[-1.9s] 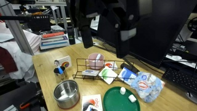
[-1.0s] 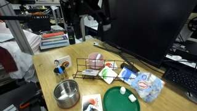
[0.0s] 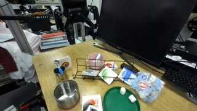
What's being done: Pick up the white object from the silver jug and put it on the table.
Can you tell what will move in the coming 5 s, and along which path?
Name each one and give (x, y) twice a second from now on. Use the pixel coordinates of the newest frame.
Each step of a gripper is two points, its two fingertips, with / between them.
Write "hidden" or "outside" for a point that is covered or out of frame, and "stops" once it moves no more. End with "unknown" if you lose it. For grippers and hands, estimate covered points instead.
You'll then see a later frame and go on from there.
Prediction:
black two-finger gripper: (70, 41)/(94, 39) (64, 46)/(87, 42) (62, 51)/(83, 46) (61, 51)/(81, 46) (59, 55)/(74, 49) (56, 59)/(71, 53) (51, 61)/(67, 56) (50, 66)/(66, 62) (54, 65)/(70, 61) (55, 67)/(70, 63) (56, 66)/(67, 64)

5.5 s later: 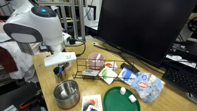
scoop with white and blue handle: (61, 70) (63, 68) (64, 67) (65, 66) (65, 62) (66, 59) (68, 67) (73, 86) (76, 92) (80, 99) (83, 103)
small silver jug: (60, 75) (64, 73) (66, 72) (67, 72) (67, 72) (67, 72) (67, 72) hidden hidden hidden hidden
round steel bowl: (67, 94) (67, 94) (67, 94) (67, 94) (67, 94) (67, 94) (65, 97) (61, 109) stops
black two-finger gripper: (58, 66)/(64, 65) (59, 65)/(64, 64) (60, 64)/(63, 63) (60, 62)/(64, 61) (60, 58)/(64, 57) (61, 56)/(65, 54) (63, 63)/(67, 61) (70, 81)/(75, 80) (74, 87)/(78, 86) (77, 93)/(82, 92) (80, 97)/(85, 97)

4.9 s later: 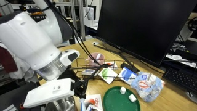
scoop with white and blue handle: (83, 103) (83, 103) (86, 103) (83, 98) (79, 99) (79, 96) (82, 84) (82, 75) (80, 79) (80, 84) (80, 85)
black two-finger gripper: (80, 97)/(85, 97) (80, 97)/(85, 97) (82, 97)/(87, 96) (79, 93)/(84, 91) (75, 94)/(80, 92) (75, 92)/(80, 90) (77, 81)/(82, 79) (77, 73)/(81, 71) (75, 77)/(79, 75) (75, 82)/(79, 80) (73, 84)/(79, 80)

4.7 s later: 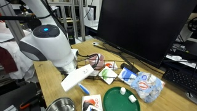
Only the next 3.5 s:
black two-finger gripper: (75, 83)/(79, 81) (72, 85)/(80, 78) (70, 87)/(82, 77) stops

